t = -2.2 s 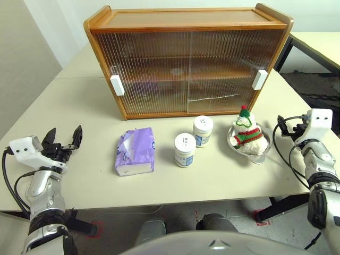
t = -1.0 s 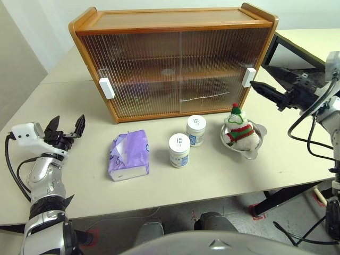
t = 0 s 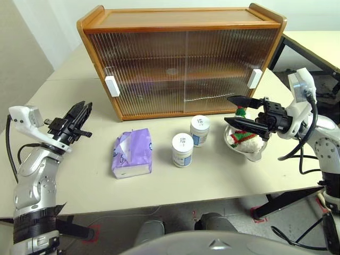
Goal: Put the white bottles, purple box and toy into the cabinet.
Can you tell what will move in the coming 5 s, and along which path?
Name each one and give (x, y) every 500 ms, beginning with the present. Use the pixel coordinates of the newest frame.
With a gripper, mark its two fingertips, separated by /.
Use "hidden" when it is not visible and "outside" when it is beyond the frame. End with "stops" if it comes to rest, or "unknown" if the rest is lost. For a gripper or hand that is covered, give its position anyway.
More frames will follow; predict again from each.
ribbed glass sliding door: (144, 73) (149, 72) (149, 72) (148, 73) (148, 73) (152, 73) (166, 72) (184, 72) (194, 72) stops
left gripper: (84, 101)/(91, 103) (102, 87)/(104, 88) (114, 85)/(116, 86) (109, 86)/(112, 87) (101, 84)/(103, 86) (112, 83)/(114, 84) (128, 82)/(130, 84) (146, 80)/(148, 83) (162, 81)/(164, 83) (166, 85)/(168, 87) (155, 85)/(157, 87)

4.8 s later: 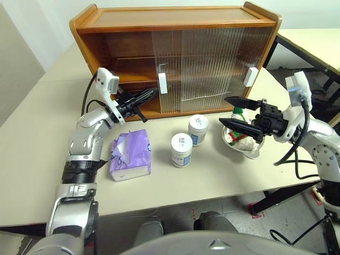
ribbed glass sliding door: (194, 71) (197, 71) (203, 70) (211, 70) (209, 70) (212, 70) (214, 69) (212, 69) (210, 69) (208, 69) (207, 68)
purple tissue pack: (131, 155) (132, 155) (132, 155) (131, 155) (130, 156) (131, 155) (132, 154) (131, 154) (130, 154) (129, 154) (125, 141)
left gripper: (156, 88)/(158, 90) (155, 81)/(157, 83) (164, 79)/(165, 81) (173, 76)/(174, 78) (171, 78)/(173, 79) (135, 80)/(149, 92) (124, 113)/(131, 134) (123, 142)/(123, 169) (125, 155)/(126, 178) (126, 155)/(134, 163) (129, 142)/(132, 145)
right gripper: (218, 119)/(224, 99) (218, 118)/(224, 97) (218, 118)/(224, 98) (218, 118)/(225, 98) (220, 117)/(226, 97) (217, 119)/(222, 99) (214, 118)/(218, 97) stops

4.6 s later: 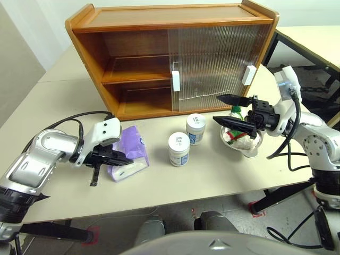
purple tissue pack: (128, 153) (125, 138) (124, 120) (133, 95) (134, 82) (133, 76) (129, 72) (127, 69) (129, 67) (131, 66) (131, 65)
left gripper: (130, 158)/(134, 161) (129, 139)/(132, 141) (129, 118)/(132, 120) (137, 92)/(140, 95) (138, 78)/(142, 81) (136, 75)/(140, 78) (134, 72)/(137, 75) (131, 64)/(135, 73) (133, 53)/(134, 76) (138, 46)/(138, 74) (137, 43)/(142, 70)

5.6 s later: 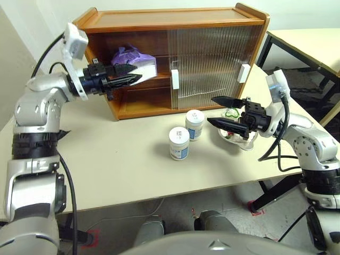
purple tissue pack: (134, 65) (134, 65) (137, 64) (140, 60) (143, 55) (144, 54) (143, 54) (142, 54) (140, 55) stops
left gripper: (138, 67)/(142, 75) (126, 76)/(128, 79) (124, 74)/(126, 75) (135, 68)/(137, 70) (142, 63)/(144, 65) (146, 65)/(149, 67) (144, 92)/(153, 102) (151, 126)/(160, 146) (158, 137)/(165, 159) (165, 134)/(173, 157) (169, 134)/(176, 155)

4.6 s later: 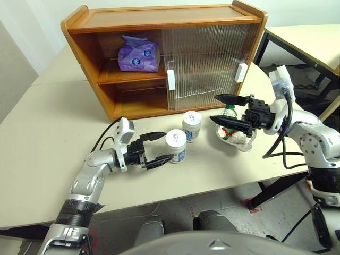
white bottle with blue label: (176, 146) (175, 146) (174, 145) (172, 143) (164, 133) (150, 117) (148, 110) (145, 103) (146, 98) (148, 96) (148, 96)
left gripper: (167, 133)/(174, 156) (169, 134)/(176, 155) (170, 134)/(177, 154) (170, 134)/(176, 151) (161, 126)/(169, 139) (148, 111)/(157, 120) (145, 104)/(156, 113) (141, 99)/(153, 106) (142, 95)/(154, 100) (144, 94)/(156, 98) (139, 96)/(159, 101)

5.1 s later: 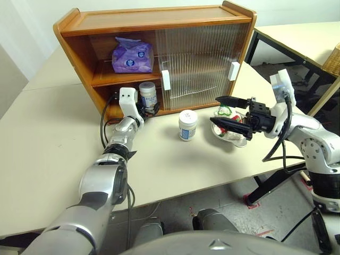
white bottle with blue label: (148, 96) (147, 96) (150, 95) (152, 95) (155, 94) (156, 94) (158, 94) (158, 94) (158, 94) (157, 94) (155, 94)
left gripper: (138, 97)/(159, 103) (127, 101)/(147, 104) (135, 99)/(147, 101) (142, 97)/(147, 98) (143, 95)/(149, 98) (138, 95)/(151, 101) (159, 118)/(169, 133) (173, 121)/(182, 139) (178, 121)/(188, 137) (185, 120)/(194, 136) (181, 120)/(188, 133)

